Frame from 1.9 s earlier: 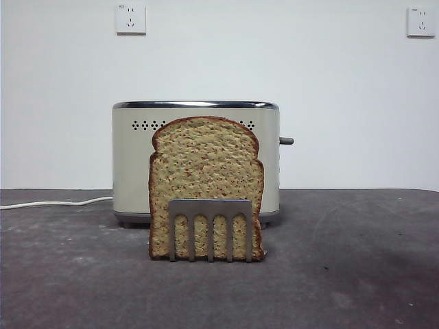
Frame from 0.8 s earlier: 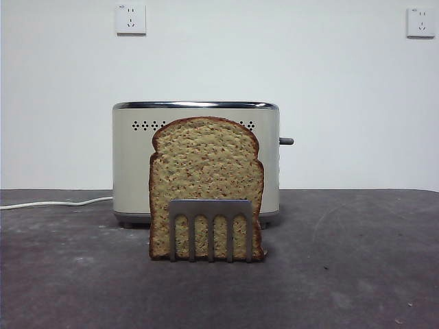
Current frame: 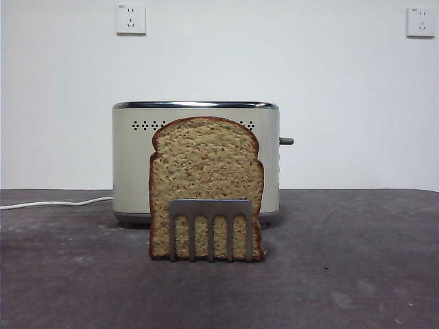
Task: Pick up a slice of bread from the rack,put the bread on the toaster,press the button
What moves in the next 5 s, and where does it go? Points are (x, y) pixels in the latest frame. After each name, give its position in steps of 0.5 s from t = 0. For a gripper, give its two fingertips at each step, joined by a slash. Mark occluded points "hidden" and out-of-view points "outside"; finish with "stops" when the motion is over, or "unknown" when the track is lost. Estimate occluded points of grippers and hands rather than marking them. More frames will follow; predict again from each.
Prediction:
slice of bread: (206, 189) (206, 189) (206, 189) (205, 190) (204, 173) (201, 25) (185, 40) (190, 70) (196, 104) (199, 115) (199, 115)
left gripper: outside outside (215, 110)/(213, 105) (215, 132)/(213, 128) (212, 122)/(210, 119) outside outside (194, 49)/(193, 47) (200, 62)/(198, 60) (198, 47)/(186, 44) outside
right gripper: outside outside outside outside outside outside outside outside outside (352, 30)/(353, 33) (310, 71)/(312, 72)

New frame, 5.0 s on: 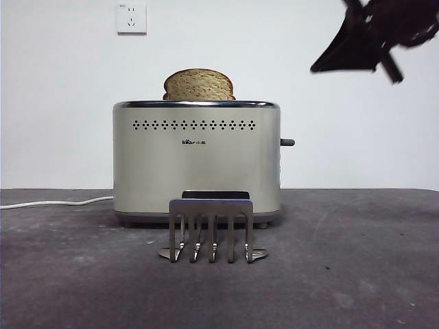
slice of bread: (199, 115) (199, 115) (199, 116) (199, 136) (198, 142) (198, 143) (193, 120) (191, 114) stops
gray toaster lever: (287, 143) (287, 143) (287, 143) (287, 162) (286, 171) (287, 172) (287, 148) (287, 141) stops
right gripper: (311, 69)/(313, 71) (295, 106)/(297, 107) (281, 130)/(283, 131) (282, 154)/(283, 156) (279, 163)/(281, 164) (279, 165)/(280, 165) (305, 55)/(307, 57) outside outside outside outside

